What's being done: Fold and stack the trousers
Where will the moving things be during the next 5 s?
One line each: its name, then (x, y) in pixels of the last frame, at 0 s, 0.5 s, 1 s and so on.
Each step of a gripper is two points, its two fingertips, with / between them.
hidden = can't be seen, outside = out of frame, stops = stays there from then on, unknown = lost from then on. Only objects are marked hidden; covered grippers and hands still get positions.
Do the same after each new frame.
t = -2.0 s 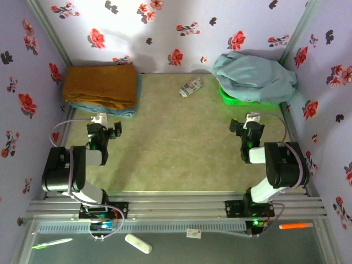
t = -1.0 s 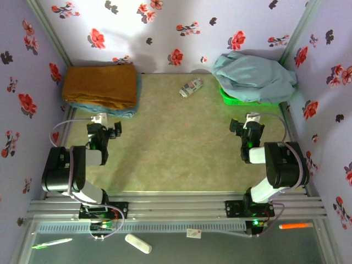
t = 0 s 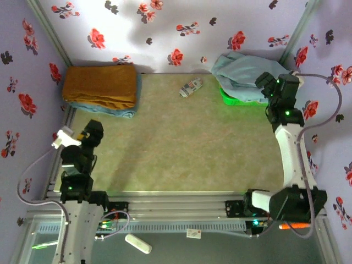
light blue trousers: (253, 78) (253, 78) (251, 76) (233, 78) (182, 113) (164, 134) (164, 134) (165, 133) (167, 133) (164, 128) (159, 119)
robot's left gripper: (84, 131)/(94, 119) (107, 147)/(114, 137) (107, 148)/(115, 138) (106, 140)/(114, 130) (102, 133)/(112, 123) (108, 146)/(118, 136) (126, 163)/(143, 161) (130, 165)/(135, 165) (125, 159)/(126, 159) (118, 134)/(119, 134) (111, 126)/(112, 126)
robot's right gripper: (264, 78)/(279, 93) (257, 84)/(266, 100) (257, 84)/(257, 85) (246, 64)/(247, 65) (158, 121)/(171, 119) (204, 108)/(221, 113) (207, 127)/(217, 132) (212, 127)/(212, 127) (215, 127)/(215, 127) (241, 113)/(241, 113) (222, 93)/(222, 93)

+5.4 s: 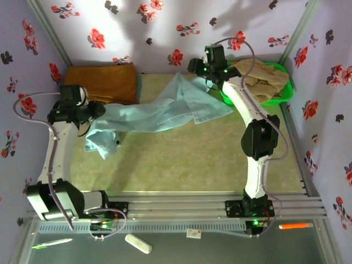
light blue trousers: (155, 113) (157, 112) (157, 112) (159, 117) (159, 128) (159, 134) (159, 133) (159, 133) (159, 131) (162, 118) (153, 128)
robot's left gripper: (96, 113)/(101, 109) (95, 137)/(109, 123) (103, 146)/(107, 142) (99, 127)/(100, 126) (93, 123)/(93, 122) (98, 108)/(108, 99) (116, 135)/(133, 126) (121, 168)/(135, 158) (123, 161)/(124, 161) (105, 131)/(105, 131) (89, 141)/(89, 141)
robot's right gripper: (191, 66)/(201, 70) (183, 108)/(196, 112) (183, 107)/(184, 108) (200, 106)/(200, 106) (230, 112)/(230, 112) (202, 105)/(212, 108) (218, 125)/(232, 132) (217, 132)/(224, 146) (220, 136)/(220, 136) (211, 91)/(212, 91) (196, 139)/(210, 138)

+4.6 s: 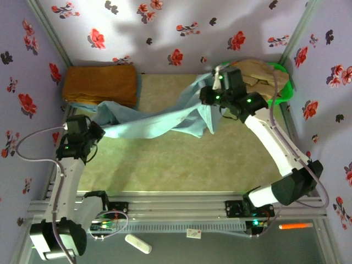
light blue trousers: (162, 114) (151, 132) (151, 133) (152, 133) (170, 135) (169, 143) (168, 143) (168, 148) (168, 151) stops
robot's left gripper: (98, 130)/(98, 130) (90, 145)/(90, 145) (92, 150)/(92, 149) (93, 150)/(93, 150) (95, 151)/(95, 150) (88, 152)/(97, 138) (116, 139)/(124, 130) (116, 162)/(122, 154) (110, 146)/(121, 133) (122, 130)/(122, 130) (117, 142)/(118, 141)
robot's right gripper: (201, 94)/(203, 94) (208, 137)/(222, 139) (211, 141)/(219, 144) (214, 138)/(215, 138) (274, 135)/(276, 139) (240, 130)/(249, 137) (213, 146)/(213, 146) (224, 159)/(224, 159) (215, 117)/(225, 123) (210, 110)/(220, 115) (197, 99)/(207, 105)

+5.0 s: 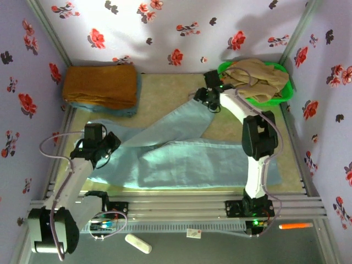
light blue trousers: (169, 152) (169, 153) (169, 154) (170, 154) (170, 154) (170, 151) (169, 145) (169, 143) (169, 144) (167, 143) (165, 142)
robot's left gripper: (117, 141)/(118, 141) (118, 151)/(119, 151) (117, 153)/(118, 153) (115, 154)/(116, 154) (105, 133)/(105, 133) (97, 132)/(98, 132) (112, 107)/(115, 106) (92, 124)/(108, 112) (101, 150)/(110, 143) (102, 141)/(102, 141) (58, 105)/(67, 89)
robot's right gripper: (198, 99)/(208, 105) (170, 111)/(183, 115) (172, 112)/(178, 114) (183, 115)/(183, 115) (196, 100)/(196, 101) (203, 97)/(203, 98) (204, 82)/(204, 82) (200, 96)/(210, 99) (203, 114)/(213, 118) (210, 114)/(220, 119) (210, 118)/(221, 123)

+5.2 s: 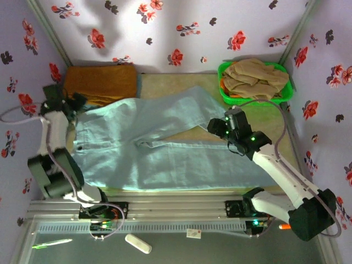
light blue trousers: (164, 142) (164, 142) (164, 142) (164, 142) (164, 142) (161, 144) (160, 147) (159, 149) (159, 149) (161, 148) (168, 144)
robot's left gripper: (73, 118)/(82, 101) (119, 155)/(130, 144) (115, 158)/(119, 153) (106, 163)/(107, 161) (106, 163)/(107, 161) (106, 159)/(107, 158) (98, 157)/(100, 152) (100, 158)/(103, 151) (101, 159)/(104, 151) (101, 158)/(104, 151) (105, 152)/(109, 144)
robot's right gripper: (212, 124)/(225, 129) (219, 119)/(227, 126) (214, 110)/(221, 119) (214, 111)/(220, 119) (220, 113)/(220, 113) (201, 94)/(201, 94) (147, 154)/(159, 152) (196, 123)/(205, 125) (191, 133)/(195, 134) (200, 126)/(200, 126) (260, 115)/(264, 117)

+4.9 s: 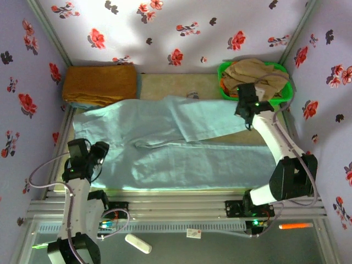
robot's left gripper: (103, 153)/(106, 146) (114, 147)/(121, 136) (122, 151)/(130, 141) (113, 156)/(119, 147) (114, 145)/(118, 137) (109, 151)/(112, 143) (119, 149)/(124, 140) (124, 151)/(129, 143) (118, 138)/(124, 128) (78, 174)/(81, 155) (81, 180)/(82, 169)
robot's right gripper: (249, 111)/(249, 111) (258, 124)/(272, 131) (239, 137)/(239, 137) (244, 136)/(244, 136) (238, 134)/(238, 134) (244, 142)/(245, 142) (236, 144)/(238, 146) (239, 150)/(240, 151) (240, 140)/(242, 142) (225, 138)/(229, 141) (223, 139)/(229, 144)

